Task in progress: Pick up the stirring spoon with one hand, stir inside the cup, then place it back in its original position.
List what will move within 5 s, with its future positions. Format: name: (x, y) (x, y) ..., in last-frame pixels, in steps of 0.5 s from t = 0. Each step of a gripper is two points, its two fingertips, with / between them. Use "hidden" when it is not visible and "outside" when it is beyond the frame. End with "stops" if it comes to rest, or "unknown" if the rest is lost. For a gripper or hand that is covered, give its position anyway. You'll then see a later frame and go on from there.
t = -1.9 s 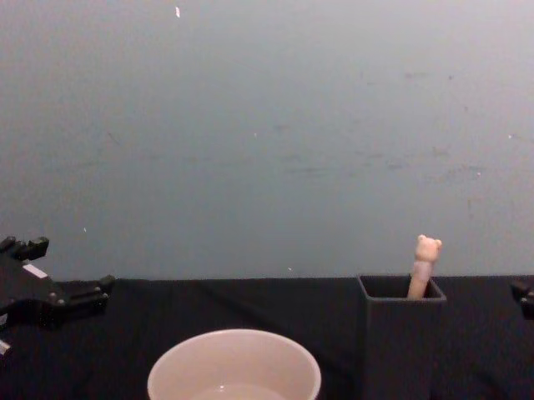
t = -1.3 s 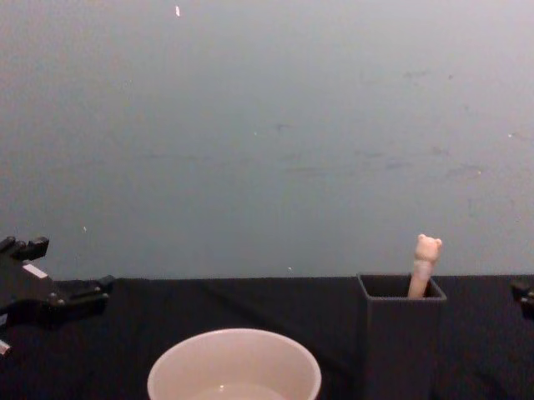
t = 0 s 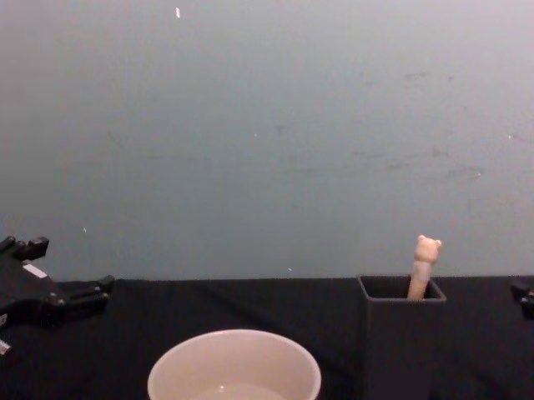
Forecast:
metal spoon with pink bear handle: (412, 315) (412, 315) (412, 315) (412, 315) (412, 315) (412, 315) (412, 315) (412, 315) (410, 294) (411, 252) (419, 175)
robot's right gripper: (522, 290)/outside (522, 266)/outside (480, 267)/(532, 248) (430, 266)/(479, 254) (393, 263)/(442, 250) (391, 264)/(440, 251) (399, 261)/(432, 252) (413, 258)/(425, 255) (412, 250)/(422, 247) (416, 183)/(428, 179) (434, 95)/(446, 91)

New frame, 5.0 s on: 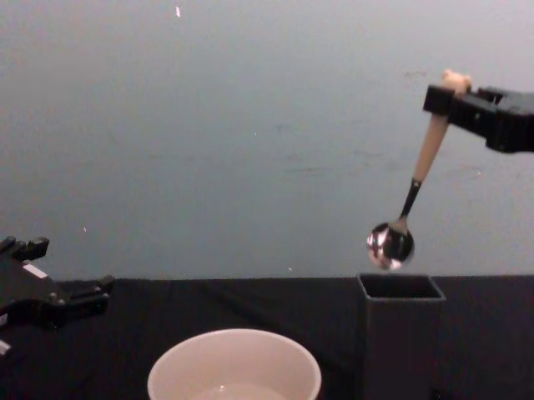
metal spoon with pink bear handle: (419, 175) (363, 169) (314, 222) (265, 275) (237, 310) (241, 320) (242, 328) (232, 329) (223, 331) (220, 332) (242, 336)
robot's right gripper: (434, 95)/(446, 91) (370, 94)/(381, 89) (290, 147)/(301, 138) (247, 204)/(258, 194) (223, 257)/(234, 245) (222, 271)/(233, 258) (241, 267)/(251, 255) (267, 273)/(277, 260) (234, 285)/(245, 271) (206, 264)/(218, 252) (232, 255)/(243, 244)

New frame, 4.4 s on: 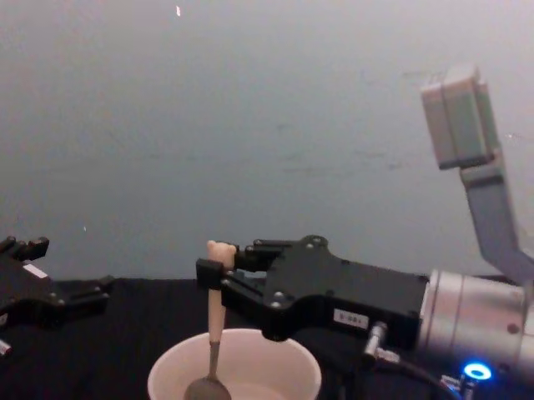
metal spoon with pink bear handle: (215, 332) (238, 335) (260, 339) (282, 342) (248, 341) (225, 335) (249, 321) (275, 325) (243, 343) (218, 352) (227, 328)
robot's right gripper: (206, 269)/(218, 256) (227, 255)/(239, 244) (266, 251)/(276, 241) (275, 278)/(286, 266) (235, 288)/(247, 274) (213, 272)/(225, 261) (240, 258)/(251, 247) (268, 263)/(279, 252) (249, 289)/(261, 276) (201, 288)/(214, 276) (218, 263)/(230, 253)

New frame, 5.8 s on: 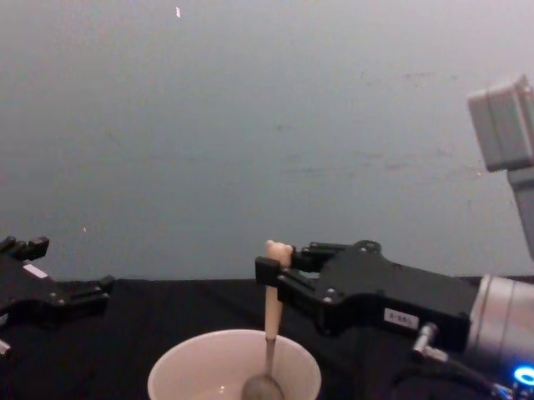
metal spoon with pink bear handle: (271, 331) (250, 335) (228, 339) (231, 329) (250, 308) (278, 267) (319, 193) (394, 176) (408, 210) (406, 257) (405, 304)
robot's right gripper: (264, 267)/(275, 257) (246, 295)/(257, 282) (203, 287)/(216, 275) (231, 265)/(244, 255) (244, 258)/(255, 248) (269, 195)/(281, 186) (322, 117)/(334, 109) (407, 92)/(418, 85) (437, 125)/(448, 117) (416, 198)/(426, 189) (400, 241)/(409, 233)

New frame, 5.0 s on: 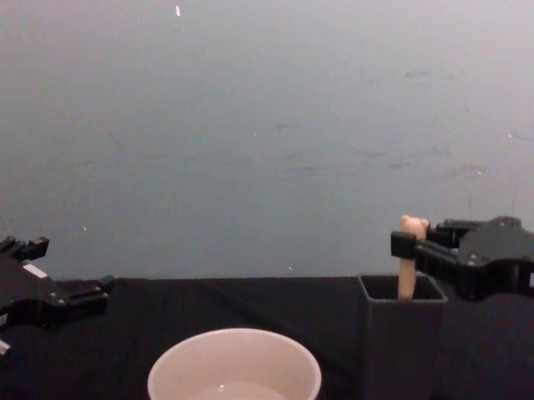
metal spoon with pink bear handle: (405, 304) (405, 312) (406, 317) (410, 316) (413, 315) stops
robot's right gripper: (400, 241)/(409, 233) (397, 256)/(407, 248) (391, 257)/(409, 242) (380, 266)/(419, 233) (381, 250)/(426, 216) (460, 130)/(519, 115) (475, 266)/outside (460, 314)/(522, 297) (461, 311)/(523, 294) stops

